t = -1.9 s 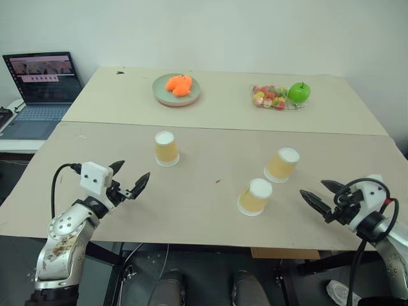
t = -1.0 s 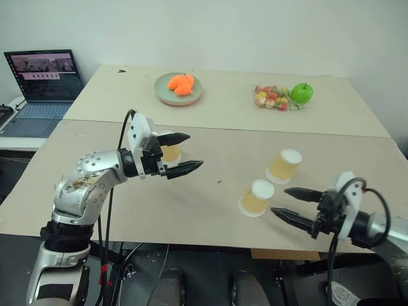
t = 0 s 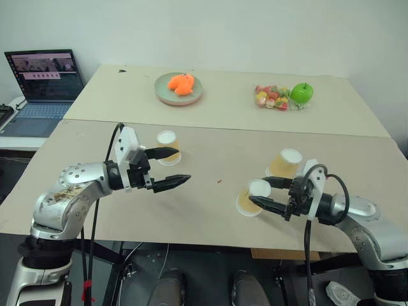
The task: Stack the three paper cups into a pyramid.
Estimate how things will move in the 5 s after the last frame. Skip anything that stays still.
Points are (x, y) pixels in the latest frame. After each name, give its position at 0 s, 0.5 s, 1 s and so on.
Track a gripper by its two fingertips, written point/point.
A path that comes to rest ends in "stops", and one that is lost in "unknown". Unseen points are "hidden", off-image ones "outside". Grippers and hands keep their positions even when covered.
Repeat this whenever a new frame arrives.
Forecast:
yellow paper cup: (253, 198) (237, 176) (208, 171) (204, 168) stops
yellow paper cup: (281, 165) (281, 165) hidden (280, 163) (280, 163) (280, 163) (280, 163) (280, 162) (275, 161) (270, 160) (235, 169)
left gripper: (191, 176)/(179, 150) (184, 181)/(171, 156) (179, 186)/(165, 161) (179, 185)/(164, 161) (190, 181)/(180, 156) (203, 184)/(196, 156) (206, 183)/(200, 155) (205, 178)/(196, 151) (200, 174)/(189, 149) (195, 170)/(183, 147) (179, 172)/(165, 150)
right gripper: (249, 197)/(259, 180) (234, 175)/(245, 159) (205, 170)/(213, 152) (207, 164)/(213, 147) (255, 136)/(268, 119) (292, 165)/(314, 153) (287, 163)/(309, 152) (280, 161)/(300, 151) (274, 159)/(291, 149) (268, 156)/(282, 147) (235, 168)/(244, 152)

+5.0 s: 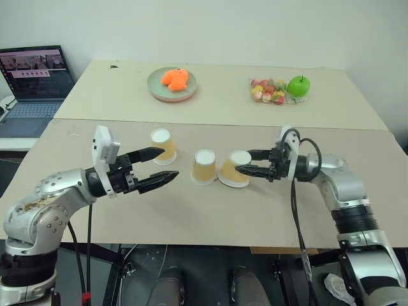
yellow paper cup: (163, 147) (163, 147) (163, 147) (165, 147) (165, 147) (165, 147) (166, 146) (166, 144) (195, 131) (223, 138) (225, 137)
left gripper: (179, 172)/(165, 150) (177, 169)/(162, 147) (180, 165)/(164, 143) (178, 152)/(163, 134) (161, 136)/(142, 125) (164, 133)/(143, 126) (173, 141)/(154, 132) (174, 139)/(157, 132) (201, 129)/(188, 115) (228, 142)/(221, 120) (231, 137)/(223, 118)
right gripper: (235, 168)/(244, 152) (229, 165)/(240, 149) (228, 170)/(237, 150) (252, 167)/(261, 152) (256, 160)/(266, 140) (253, 159)/(265, 136) (254, 158)/(267, 136) (257, 158)/(270, 136) (257, 158)/(270, 137) (258, 159)/(272, 138) (261, 165)/(274, 143)

